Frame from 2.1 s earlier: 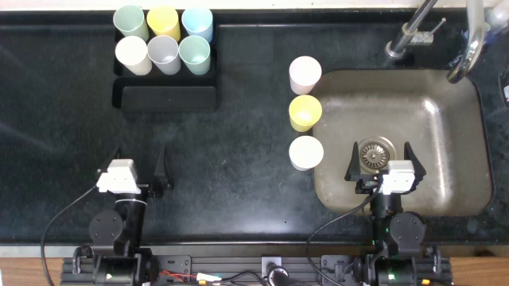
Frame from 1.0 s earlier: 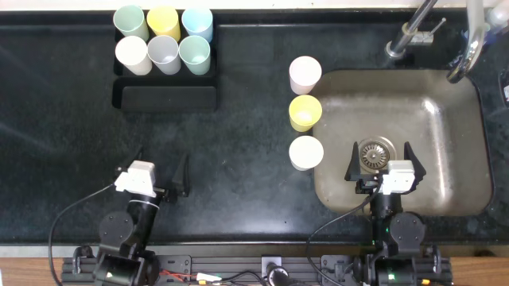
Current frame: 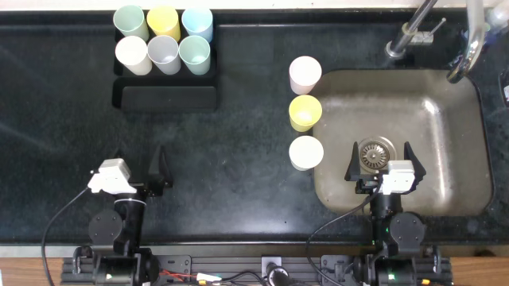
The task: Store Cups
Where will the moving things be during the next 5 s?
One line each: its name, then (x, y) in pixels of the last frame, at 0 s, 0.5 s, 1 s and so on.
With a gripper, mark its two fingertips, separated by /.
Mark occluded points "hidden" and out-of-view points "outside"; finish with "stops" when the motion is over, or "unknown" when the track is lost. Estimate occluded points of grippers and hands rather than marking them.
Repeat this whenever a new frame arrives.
pink cup: (305, 75) (305, 75) (305, 75) (305, 75) (305, 75) (305, 75) (293, 68) (261, 52) (226, 48) (185, 62) (143, 75)
robot's left gripper: (119, 147)/(158, 144) (120, 104)/(161, 101) (212, 39)/(254, 42) (269, 58)/(308, 57) (265, 60)/(303, 59) (265, 66)/(302, 65) (272, 68)/(293, 68) (280, 67)/(280, 67) (133, 54)/(133, 53) (108, 106)/(108, 106) (105, 100)/(106, 99)

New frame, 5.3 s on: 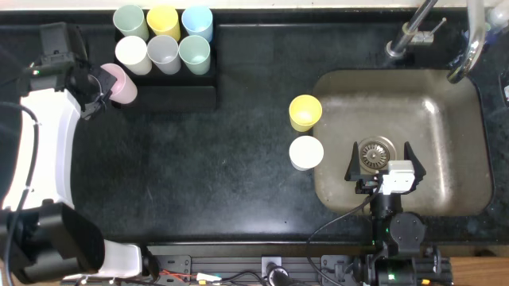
robot's left gripper: (97, 91)/(97, 90) (100, 89)/(100, 88) (105, 92)/(105, 92) (108, 92)/(108, 91) (99, 108)/(120, 79) (80, 90)/(105, 53) (239, 77)/(279, 66) (262, 110)/(302, 110) (266, 113)/(304, 113) (263, 110)/(300, 109) (275, 110)/(291, 110)

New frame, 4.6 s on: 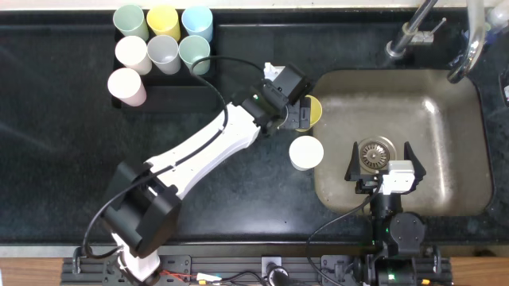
yellow cup: (305, 113) (302, 112) (268, 106) (198, 96) (165, 90) (160, 86) (158, 83) (158, 81) (161, 85) stops
robot's left gripper: (264, 109)/(301, 109) (283, 110)/(284, 110) (245, 81)/(246, 81) (156, 102)/(156, 101) (152, 100)/(152, 100) (148, 93)/(148, 93) (148, 91)/(148, 91) (149, 90)/(149, 89) (153, 93)/(153, 92) (154, 95)/(154, 94) (150, 114)/(159, 81)

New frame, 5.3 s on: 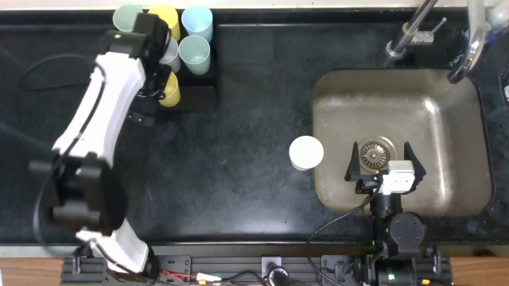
robot's left gripper: (143, 118)/(153, 83) (99, 54)/(128, 13) (51, 129)/(102, 126) (98, 134)/(143, 132) (118, 147)/(158, 143) stops
robot's right gripper: (359, 144)/(407, 144) (359, 144)/(407, 144) (359, 144)/(407, 144) (359, 144)/(407, 144) (359, 144)/(407, 144) (359, 144)/(407, 144) (359, 144)/(407, 144) (358, 144)/(405, 144) (357, 146)/(404, 144) (368, 128)/(424, 120) (334, 149)/(373, 132)

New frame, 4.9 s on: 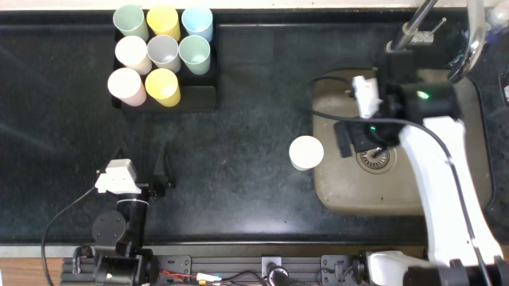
white cup: (306, 153) (306, 153) (306, 153) (306, 152) (303, 149) (284, 120) (253, 77) (224, 83) (201, 87) stops
robot's right gripper: (343, 148)/(385, 134) (324, 147)/(358, 126) (313, 153)/(342, 130) (312, 147)/(340, 124) (323, 135)/(323, 135) (299, 121)/(299, 121) (259, 66)/(259, 66) (231, 87)/(231, 87) (218, 78)/(218, 78) stops

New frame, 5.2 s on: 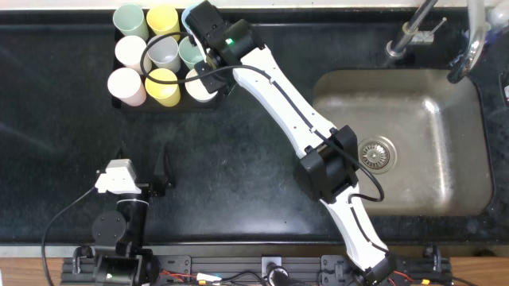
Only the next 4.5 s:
robot's right gripper: (220, 78)/(220, 78) (221, 82)/(221, 82) (220, 86)/(220, 86) (206, 97)/(235, 74) (268, 43)/(314, 26) (352, 72)/(407, 70) (379, 134)/(435, 137) (380, 133)/(437, 137) (349, 142)/(396, 139) (344, 146)/(388, 144)

